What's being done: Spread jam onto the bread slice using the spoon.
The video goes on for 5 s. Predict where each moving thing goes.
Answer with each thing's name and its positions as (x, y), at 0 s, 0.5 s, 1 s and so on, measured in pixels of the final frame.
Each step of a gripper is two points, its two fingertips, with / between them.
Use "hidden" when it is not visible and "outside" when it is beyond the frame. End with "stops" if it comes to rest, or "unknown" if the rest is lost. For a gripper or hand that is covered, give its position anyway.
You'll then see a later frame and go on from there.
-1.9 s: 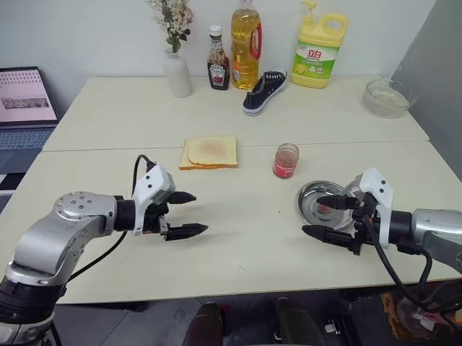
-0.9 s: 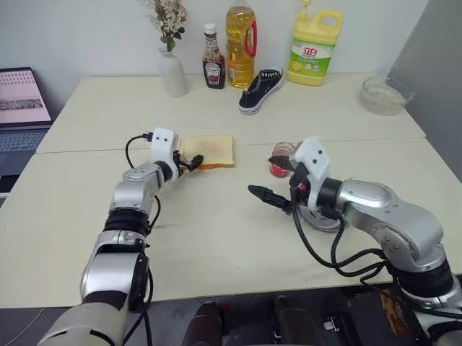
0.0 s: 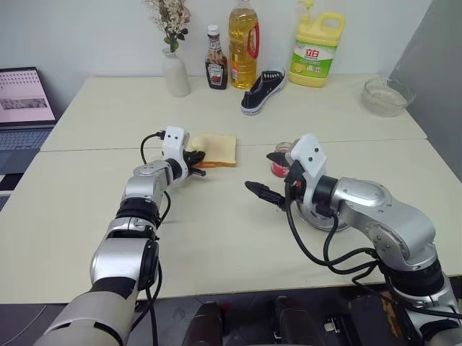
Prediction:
white bread slice: (212, 149) (230, 210) (231, 216) (228, 219) (232, 219) (227, 221) stops
metal spoon: (335, 195) (332, 194) (332, 194) (332, 194) (335, 196) (330, 194) (329, 193) (329, 193) (328, 190) (327, 154) (312, 127)
left gripper: (205, 154)/(199, 153) (214, 204)/(205, 195) (219, 205)/(214, 197) (213, 214)/(210, 193) (249, 206)/(243, 175) (275, 215)/(271, 179) (276, 216)/(271, 180) (274, 214)/(268, 178) (275, 211)/(268, 175) (263, 198)/(251, 165) (254, 176)/(235, 149)
right gripper: (245, 183)/(266, 156) (270, 196)/(289, 167) (272, 205)/(290, 177) (284, 205)/(303, 179) (344, 192)/(368, 187) (357, 181)/(364, 179) (338, 175)/(340, 173) (332, 176)/(334, 173) (331, 172)/(334, 170) (334, 130)/(336, 128) (316, 104)/(319, 101)

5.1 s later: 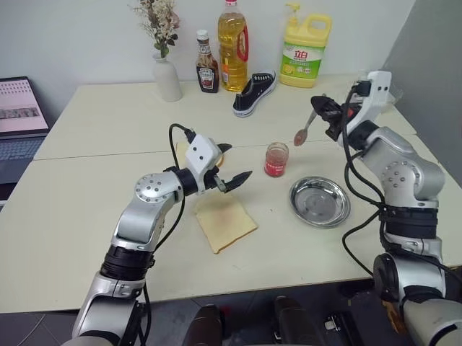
metal spoon: (309, 122) (293, 131) (279, 149) (278, 151) (279, 152) (283, 149) (287, 143) (295, 136) (295, 126) (239, 144) (225, 185)
left gripper: (253, 171)/(232, 146) (254, 171)/(233, 146) (254, 173)/(234, 148) (255, 172)/(235, 146) (256, 171)/(235, 145) (256, 169)/(235, 144) (256, 169)/(235, 143) (256, 167)/(235, 141) (245, 181)/(230, 151) (208, 223)/(193, 190) (197, 253)/(179, 222)
right gripper: (311, 100)/(314, 97) (292, 112)/(295, 109) (274, 132)/(277, 128) (273, 136)/(276, 133) (275, 138)/(279, 135) (283, 134)/(286, 131) (292, 128)/(295, 124) (305, 118)/(308, 113) (310, 107)/(313, 102) (244, 117)/(247, 114) (218, 163)/(220, 160)

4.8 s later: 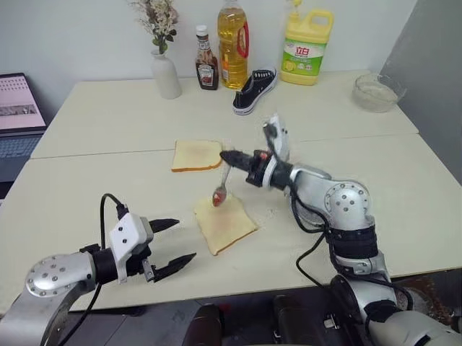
metal spoon: (224, 180) (226, 193) (219, 187) (220, 190) (221, 194) (226, 198) (236, 205) (227, 195) (231, 198) (237, 202) (223, 199)
right gripper: (219, 155)/(222, 152) (215, 174)/(218, 171) (209, 165)/(212, 161) (214, 169)/(217, 166) (219, 173)/(221, 170) (225, 177)/(228, 174) (235, 185)/(237, 182) (227, 174)/(229, 171) (230, 176)/(232, 173) (236, 182)/(238, 179) (223, 178)/(225, 176)

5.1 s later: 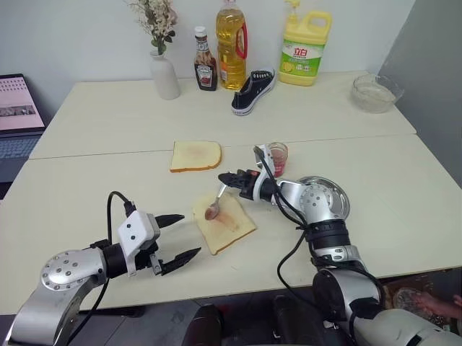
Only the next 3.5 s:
metal spoon: (219, 197) (241, 197) (312, 176) (341, 179) (341, 187) (337, 191) (330, 194) (326, 194)
left gripper: (201, 247)/(185, 216) (206, 243)/(191, 211) (260, 232)/(250, 195) (282, 226)/(274, 191) (283, 226)/(277, 191) (275, 222)/(268, 188) (255, 209)/(246, 177) (231, 200)/(219, 170)
right gripper: (218, 177)/(220, 174) (242, 174)/(244, 171) (321, 157)/(323, 154) (355, 166)/(358, 161) (353, 175)/(356, 172) (357, 175)/(359, 172) (372, 168)/(374, 165) (368, 171)/(371, 168)

